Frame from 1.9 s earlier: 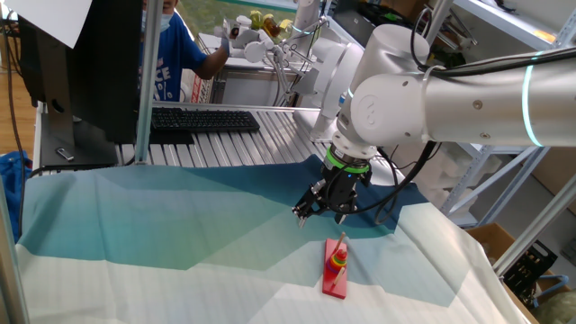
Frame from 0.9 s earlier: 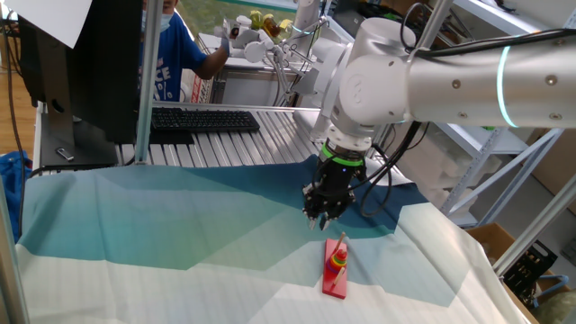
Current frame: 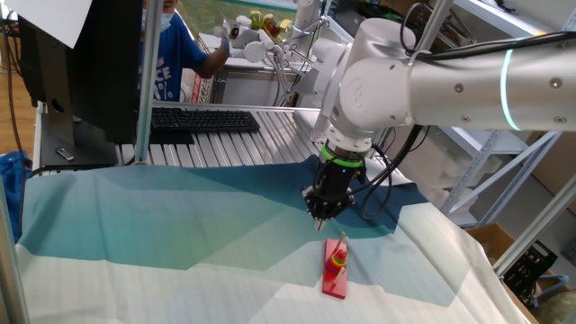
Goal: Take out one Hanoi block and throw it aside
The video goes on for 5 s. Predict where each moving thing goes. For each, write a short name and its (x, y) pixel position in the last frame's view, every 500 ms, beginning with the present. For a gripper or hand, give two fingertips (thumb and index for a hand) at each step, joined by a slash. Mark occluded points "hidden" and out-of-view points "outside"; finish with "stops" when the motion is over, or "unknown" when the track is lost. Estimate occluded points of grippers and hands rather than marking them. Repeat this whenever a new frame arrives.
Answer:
black robot gripper: (316, 229)/(319, 229) (315, 225)/(317, 226) (318, 226)/(321, 227) (323, 228)/(326, 229) (328, 230)/(330, 231) (331, 230)/(333, 231) (332, 229)/(335, 229) (333, 229)/(336, 230) (333, 230)/(336, 231) (322, 223)/(324, 224) (327, 222)/(330, 223)
operator's gloved hand: (230, 29)/(225, 20) (230, 28)/(225, 19) (233, 30)/(228, 22) (237, 34)/(232, 25) (240, 36)/(235, 27) (242, 36)/(236, 27) (242, 37)/(237, 28) (244, 40)/(239, 31) (244, 39)/(239, 30) (237, 32)/(232, 23) (242, 33)/(236, 24)

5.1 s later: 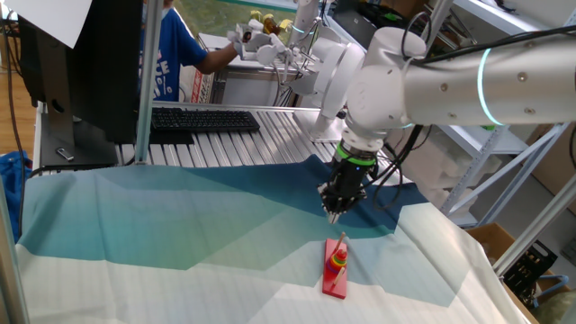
black robot gripper: (329, 222)/(332, 223) (332, 224)/(335, 225) (332, 224)/(335, 225) (330, 223)/(333, 224) (332, 222)/(335, 223) (341, 222)/(344, 223) (351, 225)/(354, 226) (352, 232)/(355, 233) (353, 238)/(356, 239) (349, 240)/(352, 241) (345, 242)/(347, 243)
operator's gloved hand: (243, 33)/(238, 24) (243, 33)/(238, 24) (227, 21)/(221, 12) (212, 12)/(206, 3) (213, 12)/(207, 3) (222, 17)/(215, 8) (229, 25)/(223, 16) (229, 27)/(223, 18) (229, 29)/(223, 20) (227, 30)/(221, 21) (224, 31)/(219, 22)

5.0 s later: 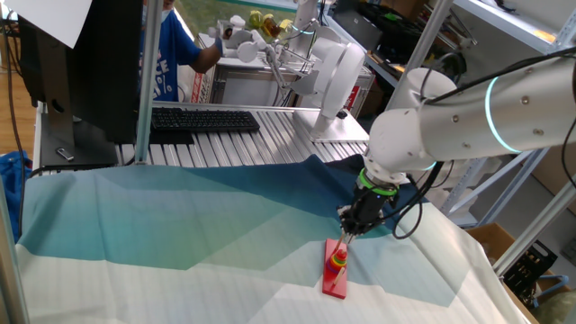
black robot gripper: (345, 242)/(347, 243) (343, 243)/(346, 244) (340, 245)/(343, 246) (340, 245)/(344, 246) (337, 245)/(347, 247) (337, 248)/(347, 250) stops

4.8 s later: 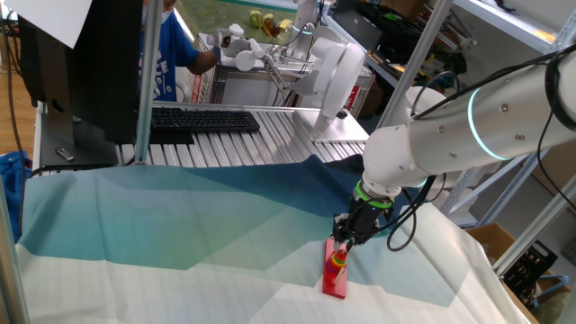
small red Hanoi ring: (341, 255) (341, 255) (341, 255) (341, 255) (341, 255) (340, 255) (343, 251) (342, 249) (333, 255) (324, 263) (310, 275)
black robot gripper: (336, 252)/(347, 253) (336, 252)/(346, 253) (333, 252)/(349, 254) (334, 252)/(349, 254) (334, 252)/(348, 254) (335, 253)/(346, 255) (338, 249)/(348, 250) (336, 247)/(347, 248) (328, 252)/(339, 255) (320, 258)/(332, 264) (313, 255)/(340, 261)
operator's gloved hand: (224, 39)/(220, 31) (224, 39)/(220, 31) (224, 39)/(220, 31) (224, 39)/(220, 31) (224, 39)/(220, 31) (224, 39)/(220, 31) (224, 35)/(220, 27) (219, 31)/(214, 24) (211, 32)/(205, 24) (204, 33)/(198, 25) (204, 33)/(198, 24)

